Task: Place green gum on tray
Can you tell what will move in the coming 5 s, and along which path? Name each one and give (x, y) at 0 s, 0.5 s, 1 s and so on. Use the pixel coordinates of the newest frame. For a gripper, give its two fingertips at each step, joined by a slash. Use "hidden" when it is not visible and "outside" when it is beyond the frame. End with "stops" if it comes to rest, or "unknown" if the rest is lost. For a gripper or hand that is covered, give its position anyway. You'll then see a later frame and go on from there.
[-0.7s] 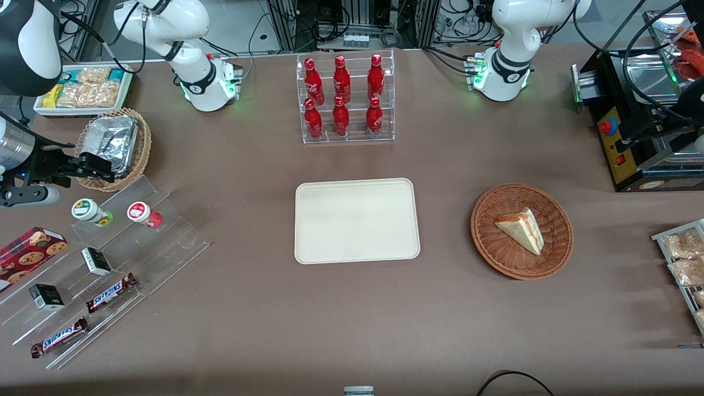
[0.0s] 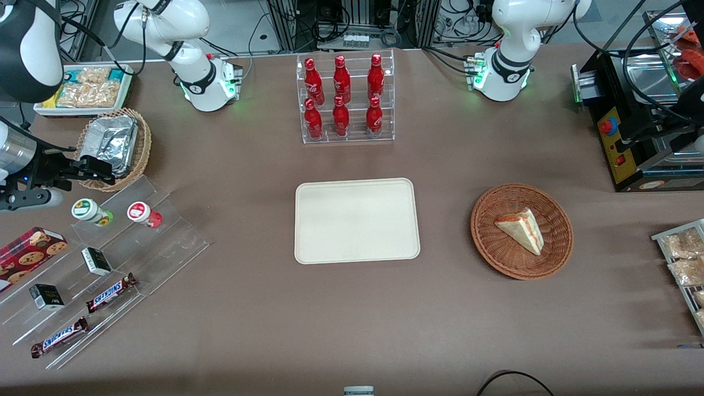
green gum bottle: (91, 212) (91, 212) (91, 212) (91, 212) (91, 212) (91, 212) (89, 214) (106, 214) (141, 213) (204, 208) (261, 213)
gripper: (73, 187)/(113, 182) (58, 206)/(95, 192) (52, 218)/(85, 196) (56, 222)/(87, 200) (67, 219)/(95, 198) (76, 219)/(100, 201) (79, 218)/(97, 205) (83, 221)/(101, 206) (125, 217)/(144, 203) (193, 209)/(213, 199) (250, 213)/(271, 208)

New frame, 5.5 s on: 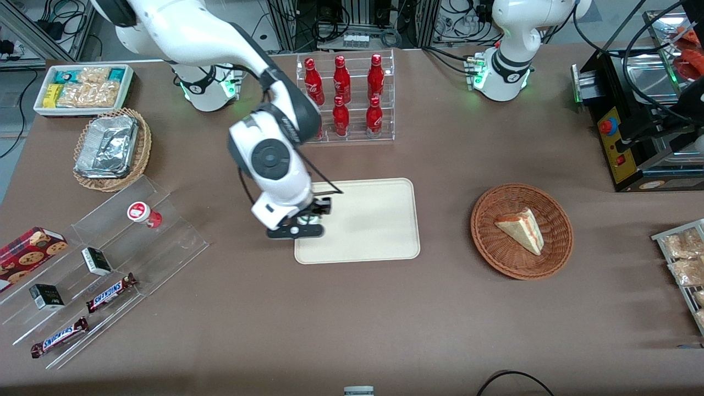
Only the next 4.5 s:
gripper: (301, 217)/(321, 216) (334, 217)/(353, 218) (343, 217)/(361, 218) (343, 220)/(360, 221) (338, 222)/(367, 222) (337, 226)/(366, 223) (321, 224)/(353, 220) (286, 230)/(319, 224) (233, 229)/(269, 223) (155, 224)/(192, 223)

